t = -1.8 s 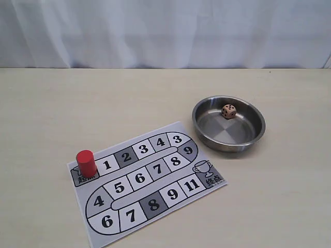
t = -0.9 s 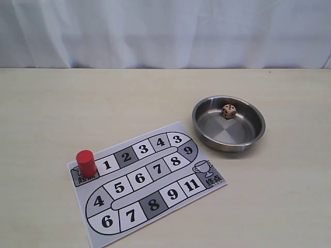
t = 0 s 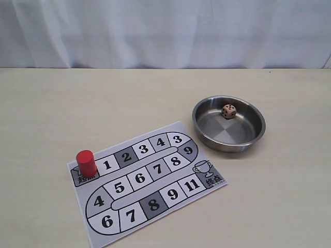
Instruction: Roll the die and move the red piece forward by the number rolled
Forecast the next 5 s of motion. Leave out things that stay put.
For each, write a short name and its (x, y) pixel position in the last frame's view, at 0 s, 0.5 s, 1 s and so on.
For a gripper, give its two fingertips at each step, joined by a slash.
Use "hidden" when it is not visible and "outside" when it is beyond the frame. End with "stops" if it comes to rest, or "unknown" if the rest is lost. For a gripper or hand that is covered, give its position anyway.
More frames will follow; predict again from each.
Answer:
robot's right gripper: outside outside outside (284, 82)/(306, 82) (232, 92)/(254, 90) (215, 101)/(236, 102) (215, 104)/(236, 103) (217, 110)/(236, 109) (216, 113)/(235, 113) (214, 111)/(234, 110) (217, 111)/(232, 111)

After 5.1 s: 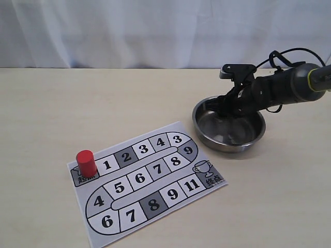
robot's right gripper: (217, 111)/(232, 111) (221, 95)/(237, 95) (192, 93)/(207, 89) (182, 99)/(198, 96) (163, 102)/(188, 100) (161, 103)/(186, 99) (173, 92)/(194, 88) (195, 111)/(197, 111) (193, 112)/(194, 112) stops

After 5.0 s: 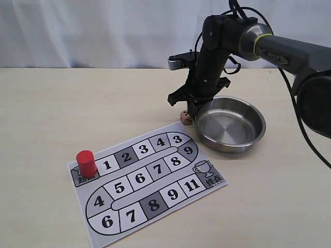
robot's right gripper: (191, 114)/(192, 113) (171, 100)/(173, 99) (152, 109)/(153, 109) (151, 136)/(153, 135) (154, 139)/(155, 138) (172, 112)/(173, 111) (145, 94)/(147, 95) (115, 140)/(131, 130) (77, 158)/(103, 139) (73, 161)/(98, 143) (75, 164)/(96, 148)

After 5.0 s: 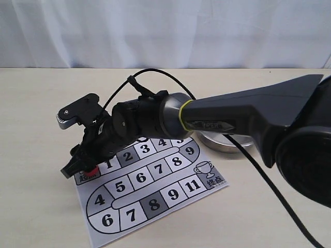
red cylindrical game piece: (88, 163) (85, 158) (104, 150) (106, 154) (119, 147) (129, 142) (135, 137) (142, 132) (153, 119) (163, 131) (172, 120)
robot's right gripper: (75, 164)/(96, 148) (71, 159)/(86, 146) (92, 150)/(106, 139) (94, 153)/(108, 142) (110, 131)/(124, 121) (114, 145)/(128, 135) (129, 121)/(143, 113) (135, 139)/(148, 131) (148, 116)/(162, 109) (151, 130)/(165, 123) (164, 118)/(178, 112)

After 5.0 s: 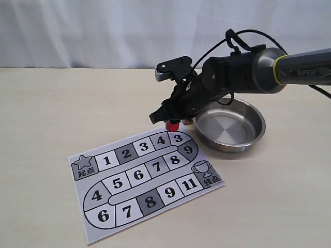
red cylindrical game piece: (172, 119) (176, 128) stops
robot's right gripper: (163, 118)/(177, 112) (167, 122)/(180, 116) (168, 130)/(181, 124) (166, 130)/(183, 123) (161, 121)/(184, 111) (163, 91)/(180, 86) (211, 96)/(213, 95) (289, 116)/(291, 116) (294, 106)/(296, 106) outside outside

